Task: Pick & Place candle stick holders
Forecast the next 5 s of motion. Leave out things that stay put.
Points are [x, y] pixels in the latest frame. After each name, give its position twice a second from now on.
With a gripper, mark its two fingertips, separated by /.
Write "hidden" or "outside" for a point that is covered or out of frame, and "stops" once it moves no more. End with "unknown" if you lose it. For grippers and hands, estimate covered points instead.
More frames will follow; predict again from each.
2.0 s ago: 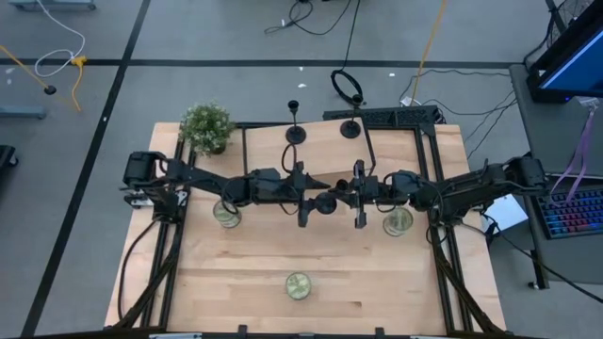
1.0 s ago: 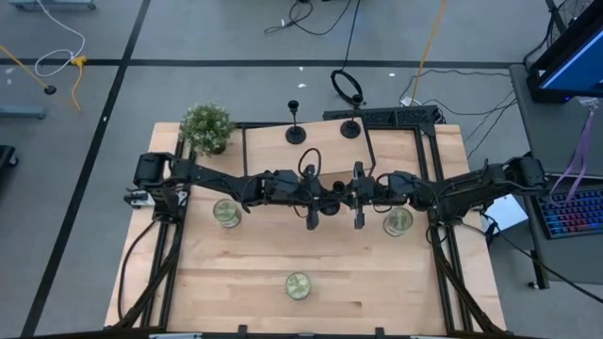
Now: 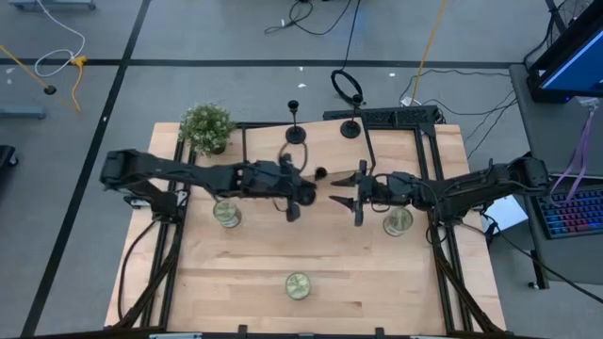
black candlestick holder: [311, 186] [269, 149] [257, 130] stops
robot's left gripper: [318, 186]/[318, 187] [275, 147]/[276, 148] [264, 128]/[264, 128] [265, 124]/[265, 124] [264, 123]/[265, 124] [262, 123]/[270, 130] [252, 131]/[260, 139] [258, 174]/[260, 182] [253, 202]/[255, 211] [225, 205]/[230, 216] [225, 214]/[227, 222]

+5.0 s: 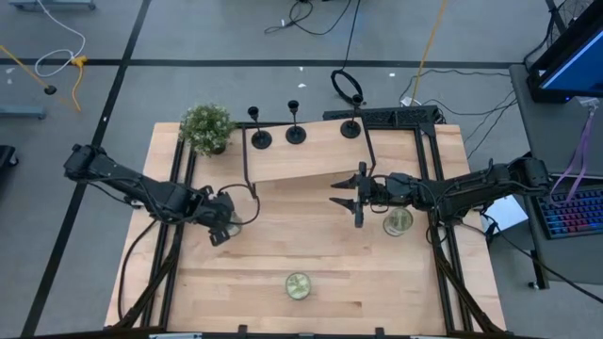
green candle in glass jar: [229, 222] [229, 223] [229, 223] hidden [276, 230] hidden hidden hidden hidden [258, 155] [258, 155]
robot's left gripper: [225, 214]/[227, 222] [231, 218]/[233, 225] [230, 226]/[231, 234] [232, 231]/[232, 232] [270, 244]/[270, 244] [269, 189]/[269, 189] [261, 163]/[261, 163] [259, 163]/[259, 167] [263, 154]/[263, 160] [271, 174]/[271, 181] [281, 232]/[277, 238]

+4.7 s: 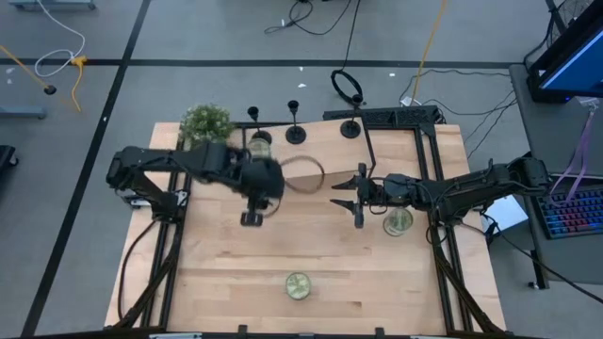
green candle in glass jar: [299, 285] [299, 285] [298, 285] [300, 284] [314, 267] [311, 215] [308, 163] [307, 153] stops
robot's left gripper: [273, 194]/[272, 201] [286, 249]/[281, 254] [286, 280]/[280, 284] [290, 290]/[289, 291] [307, 284]/[307, 285] [322, 230]/[322, 230] [315, 163]/[315, 163] [311, 152]/[312, 153] [311, 153]/[312, 158] [303, 146]/[304, 151] [305, 148]/[307, 153]
robot's right gripper: [330, 198]/[331, 187] [331, 199]/[332, 188] [331, 199]/[332, 188] [332, 201]/[333, 190] [332, 201]/[333, 191] [354, 205]/[355, 194] [356, 206]/[357, 196] [358, 210]/[359, 199] [373, 227]/[370, 217] [386, 233]/[384, 223] [394, 250]/[391, 241]

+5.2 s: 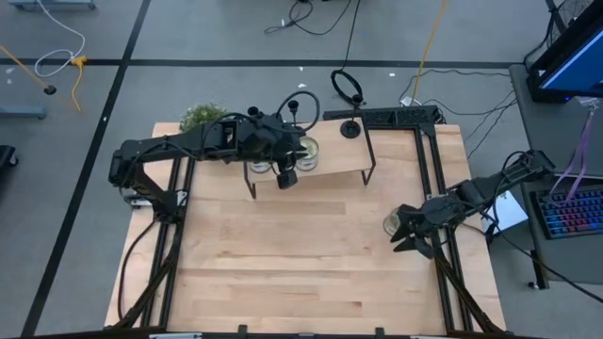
green candle in glass jar: [398, 221] [398, 221] [398, 221] [398, 221] hidden hidden [346, 234] [350, 180] [356, 157] [357, 152] [357, 149]
robot's left gripper: [305, 148]/[307, 153] [306, 148]/[307, 152] [307, 147]/[308, 151] [307, 147]/[308, 151] [296, 147]/[297, 151] [286, 150]/[287, 155] [284, 152]/[285, 156] stops
robot's right gripper: [395, 250]/[393, 242] [393, 236]/[394, 229] [385, 227]/[386, 219] [397, 233]/[400, 225] [396, 231]/[400, 224] [398, 230]/[398, 229] [351, 250]/[351, 250] [349, 174]/[349, 173] [359, 160]/[359, 160] [356, 155]/[356, 152] [357, 157]/[357, 154]

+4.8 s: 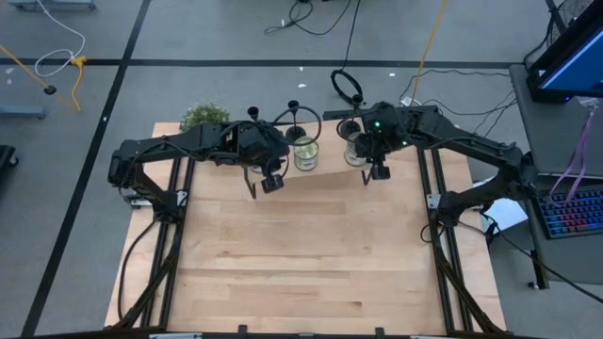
robot's left gripper: [283, 155]/[284, 159] [283, 156]/[284, 161] [283, 156]/[284, 161] [283, 156]/[284, 161] [283, 156]/[284, 161] [283, 156]/[285, 161] [277, 154]/[278, 159] [240, 157]/[240, 162] [231, 171]/[232, 176] [238, 184]/[239, 188] [238, 193]/[238, 198]
robot's right gripper: [356, 156]/[356, 153] [357, 156]/[357, 155] [356, 155]/[356, 154] [356, 156]/[356, 154] [356, 155]/[355, 154] [352, 154]/[352, 148] [358, 155]/[358, 149] [372, 173]/[372, 172] [378, 186]/[378, 186] [379, 194]/[379, 194] [383, 195]/[383, 195]

